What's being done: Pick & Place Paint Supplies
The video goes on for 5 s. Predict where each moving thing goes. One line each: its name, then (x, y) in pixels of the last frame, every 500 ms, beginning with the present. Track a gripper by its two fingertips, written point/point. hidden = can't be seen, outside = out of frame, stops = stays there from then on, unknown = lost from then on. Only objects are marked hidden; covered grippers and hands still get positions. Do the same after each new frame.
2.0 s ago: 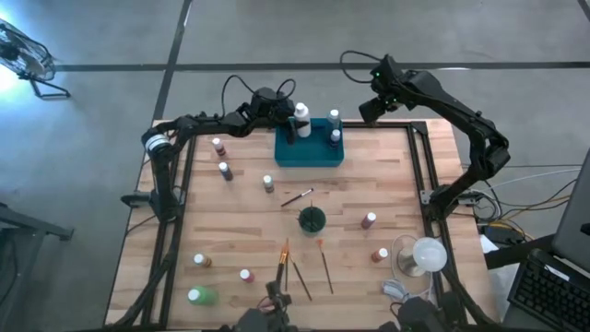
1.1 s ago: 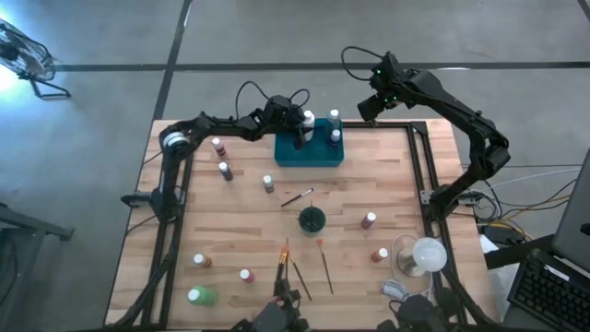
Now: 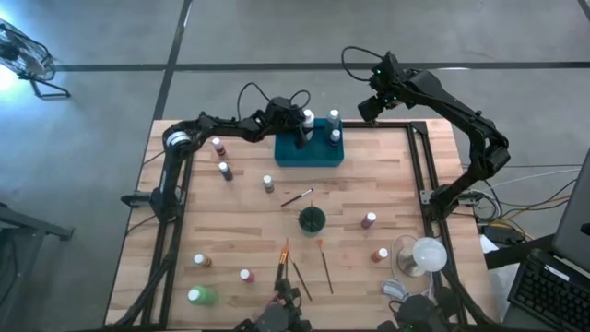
robot's left gripper: (307, 116)/(312, 127) (307, 114)/(313, 128) (307, 114)/(313, 128) (306, 113)/(314, 127) (301, 109)/(312, 125) (301, 110)/(313, 126) (304, 110)/(314, 127) (300, 108)/(309, 125) (293, 106)/(303, 124) stops
robot's right gripper: (373, 105)/(380, 100) (366, 81)/(372, 77) (376, 85)/(380, 83) (375, 97)/(379, 94) (373, 92)/(380, 87) (373, 90)/(378, 87) (374, 89)/(377, 87) (373, 90)/(378, 86) (363, 76)/(371, 71) (360, 29)/(367, 24) (370, 19)/(376, 16)

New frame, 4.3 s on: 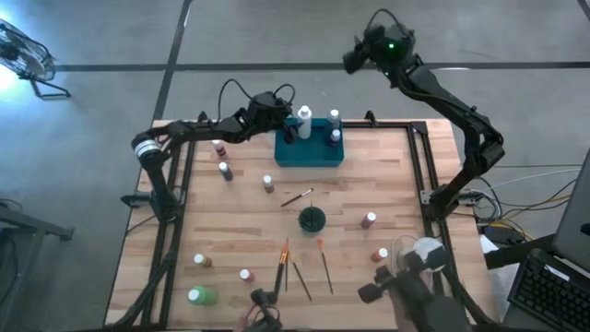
robot's left gripper: (291, 103)/(302, 121) (291, 102)/(302, 120) (287, 107)/(298, 125) (250, 116)/(260, 135) (218, 161)/(226, 180) (204, 209)/(208, 231) (178, 252)/(184, 273) (177, 275)/(180, 299) (183, 272)/(185, 296) (185, 287)/(185, 310) (201, 288)/(198, 312)
robot's right gripper: (355, 37)/(363, 32) (370, 20)/(377, 17) (371, 24)/(375, 22) (370, 65)/(371, 64) (379, 85)/(382, 83) (378, 86)/(382, 83) (378, 86)/(381, 84) (375, 82)/(380, 79) stops

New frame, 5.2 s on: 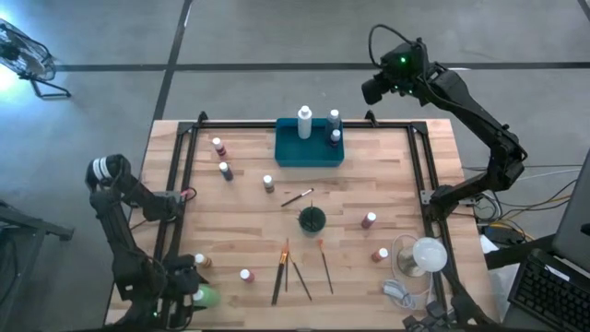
large green paint bottle: (206, 296) (205, 295) (205, 292) (205, 284) (217, 225) (253, 151) (273, 117) (287, 112) (286, 113) (286, 118) (287, 122)
robot's left gripper: (207, 288)/(204, 313) (209, 288)/(206, 312) (209, 291)/(207, 307) (210, 284)/(209, 299) (221, 217)/(225, 231) (260, 138)/(267, 149) (273, 103)/(279, 112) (285, 103)/(290, 111) (285, 104)/(290, 111) (283, 114)/(289, 121) (286, 114)/(291, 121)
robot's right gripper: (373, 77)/(379, 74) (373, 76)/(378, 73) (372, 77)/(379, 73) (373, 76)/(378, 74) (369, 79)/(375, 76) (377, 77)/(385, 73) (378, 85)/(387, 80) (382, 97)/(391, 92) stops

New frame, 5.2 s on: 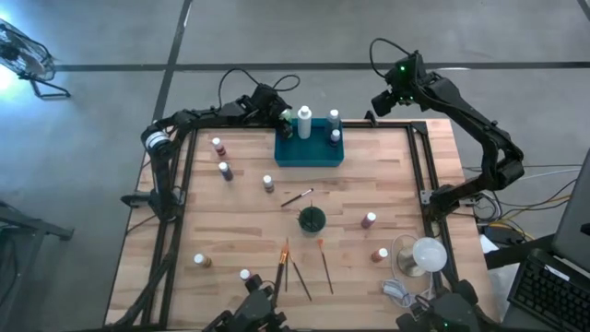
robot's left gripper: (285, 116)/(290, 123) (285, 114)/(291, 123) (285, 111)/(294, 123) (283, 109)/(292, 122) (282, 110)/(291, 124) (273, 108)/(281, 122) (266, 98)/(276, 114) (260, 107)/(270, 122) (262, 101)/(272, 117) (259, 98)/(269, 115) (256, 102)/(266, 119)

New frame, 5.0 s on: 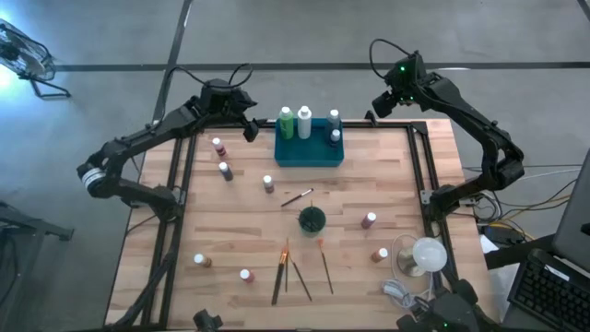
robot's left gripper: (256, 102)/(266, 119) (236, 114)/(245, 130) (220, 125)/(232, 137) (210, 125)/(224, 136) (207, 121)/(221, 132) (204, 124)/(219, 135) (203, 127)/(218, 137) (210, 130)/(222, 141) (207, 132)/(218, 142) (211, 136)/(222, 146) (212, 136)/(222, 146)

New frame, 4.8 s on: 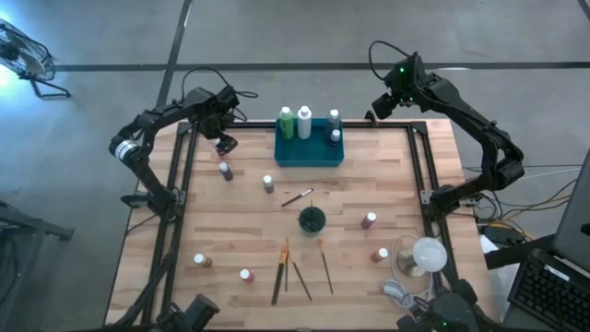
small dark red paint bottle: (218, 147) (218, 147) (219, 148) (219, 148) (219, 148) (222, 147) (232, 134) (259, 131) (278, 133) (284, 137) (287, 139)
robot's left gripper: (212, 137)/(222, 147) (213, 137)/(222, 146) (214, 139)/(220, 144) (215, 139)/(219, 143) (215, 139)/(219, 143) (218, 139)/(222, 144) (227, 124)/(231, 129) (256, 117)/(259, 123) (275, 121)/(277, 127) (279, 124)/(281, 130) (279, 128)/(281, 134)

